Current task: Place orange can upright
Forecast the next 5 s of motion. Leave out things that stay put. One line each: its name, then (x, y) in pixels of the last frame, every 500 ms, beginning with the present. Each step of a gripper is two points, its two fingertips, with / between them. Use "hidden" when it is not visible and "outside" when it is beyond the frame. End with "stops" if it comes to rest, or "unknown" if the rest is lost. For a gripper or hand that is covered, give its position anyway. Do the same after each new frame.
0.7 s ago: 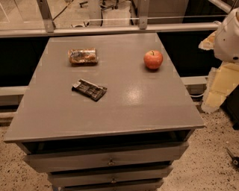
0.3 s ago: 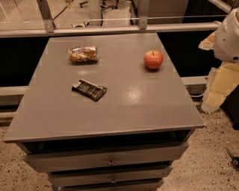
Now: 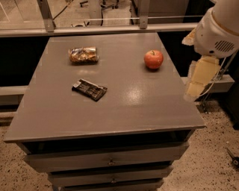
robot gripper: (189, 99)/(183, 42) (151, 82)/(148, 35) (137, 75)/(134, 31) (128, 71)/(129, 29) (108, 62)/(116, 27) (95, 65)/(103, 30) (83, 67)/(91, 34) (80, 67)/(86, 36) (79, 68)/(82, 39) (78, 64)/(80, 49) (75, 60)/(77, 47)

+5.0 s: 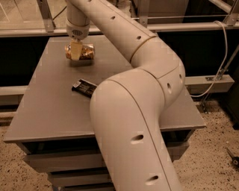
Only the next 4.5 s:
orange can: (80, 52) (77, 54) (74, 57) (77, 57) (96, 50) (109, 50) (117, 52) (120, 54) (121, 57) (122, 57)
robot gripper: (75, 60)/(77, 47) (70, 60)/(73, 47) (64, 61)/(70, 48) (68, 60)/(75, 47) (89, 50)/(95, 40) (102, 50)/(109, 40) (109, 51)/(117, 42) (112, 54)/(120, 45) (111, 59)/(122, 50) (118, 64)/(147, 41)

